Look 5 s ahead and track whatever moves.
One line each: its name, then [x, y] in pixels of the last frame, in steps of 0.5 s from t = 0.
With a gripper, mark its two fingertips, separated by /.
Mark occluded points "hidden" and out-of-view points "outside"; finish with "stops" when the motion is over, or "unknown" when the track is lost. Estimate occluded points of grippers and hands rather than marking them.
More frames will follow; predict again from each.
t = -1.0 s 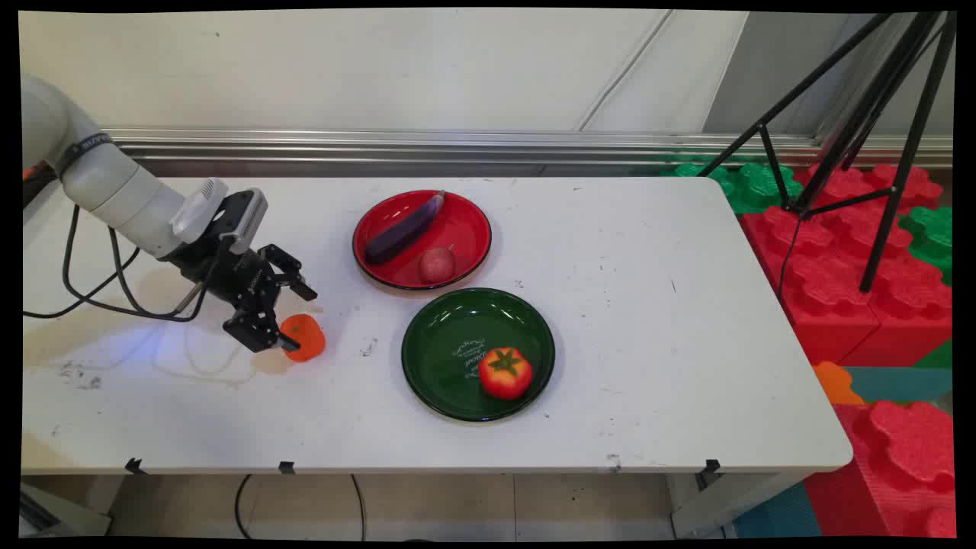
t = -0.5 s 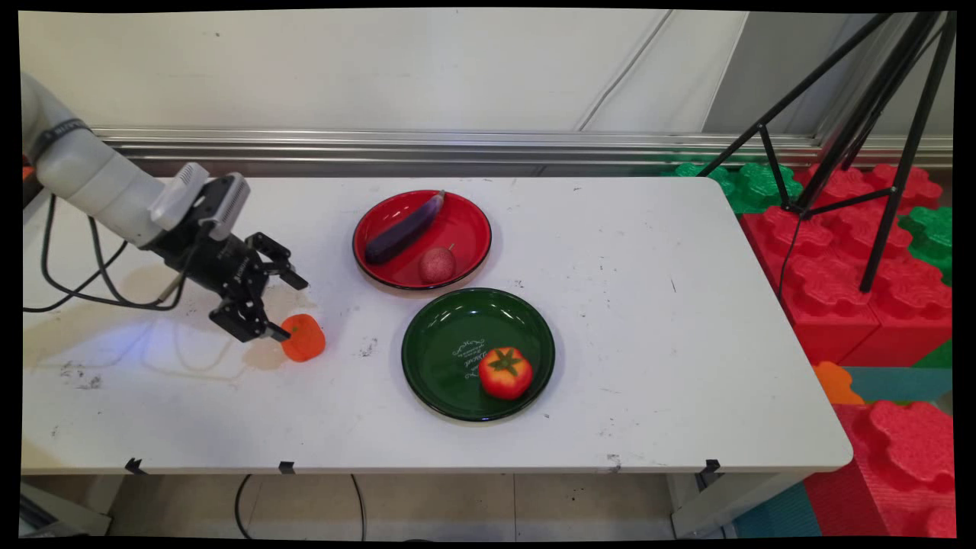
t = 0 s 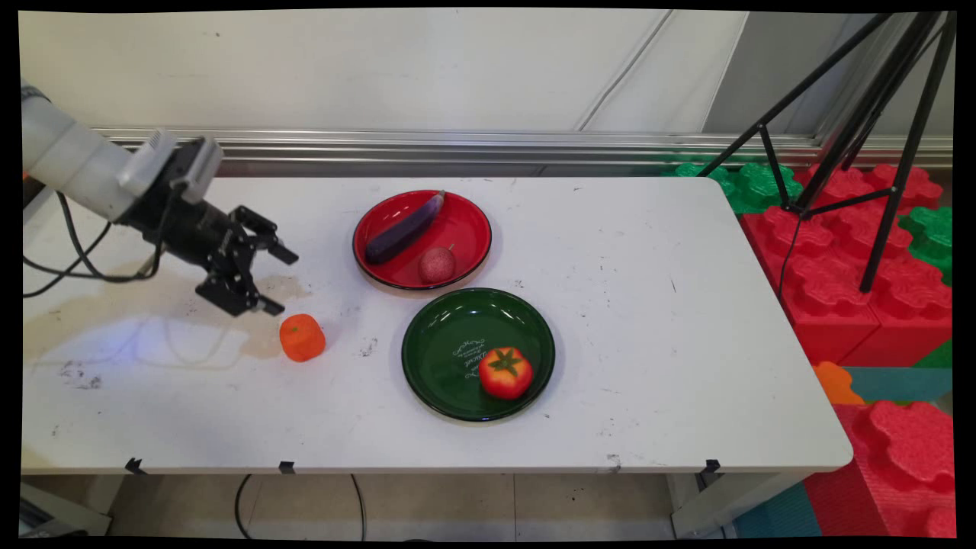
purple eggplant: [404, 230] [404, 230] [404, 230] [404, 230] [404, 230] [407, 231] [412, 233] [416, 235] [413, 227] [395, 212] [360, 212]
black two-finger gripper: [281, 311]/[296, 259] [300, 268]/[305, 222] [328, 244]/[326, 201] [359, 236]/[352, 197] [383, 238]/[373, 202] [391, 247]/[384, 215] [397, 246]/[390, 225] [398, 243]/[393, 227] [393, 236]/[390, 220] [372, 223]/[371, 205] [332, 221]/[336, 203]

